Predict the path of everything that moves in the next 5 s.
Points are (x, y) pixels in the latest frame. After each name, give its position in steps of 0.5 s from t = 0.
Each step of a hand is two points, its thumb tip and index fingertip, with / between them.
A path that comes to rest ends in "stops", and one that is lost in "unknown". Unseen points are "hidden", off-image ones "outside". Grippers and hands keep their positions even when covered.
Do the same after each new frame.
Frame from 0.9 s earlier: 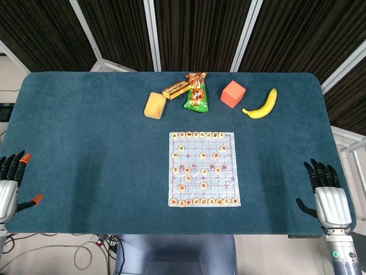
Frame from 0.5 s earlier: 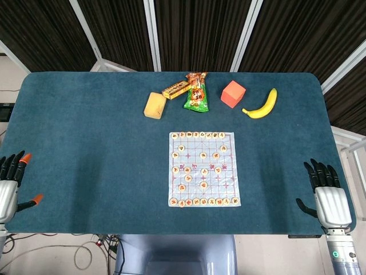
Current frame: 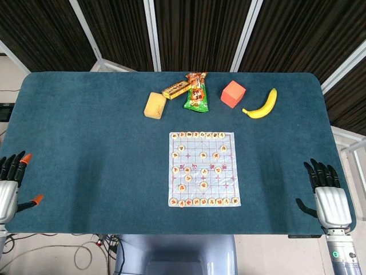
right robot hand: (297, 199)/(305, 163) (296, 199)/(304, 163) (270, 185)/(270, 154) (229, 188)/(223, 167) (208, 198)/(204, 181) (206, 194)/(204, 181) (208, 192)/(207, 181) (207, 191)/(206, 180) (206, 190)/(205, 180) (205, 190)/(205, 180) (204, 188)/(203, 179)

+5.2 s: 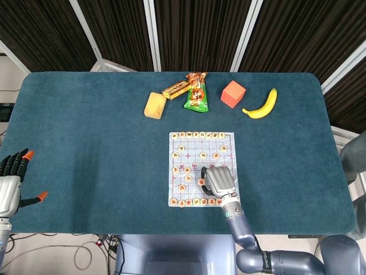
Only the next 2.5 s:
round xiangqi piece with red character: (201, 182) (208, 169) (205, 158) (204, 155) stops
right robot hand: (203, 186)/(202, 178) (209, 174)/(209, 164) (206, 163)/(206, 154) (205, 159)/(206, 151) (205, 158)/(206, 150) (204, 157)/(204, 148)

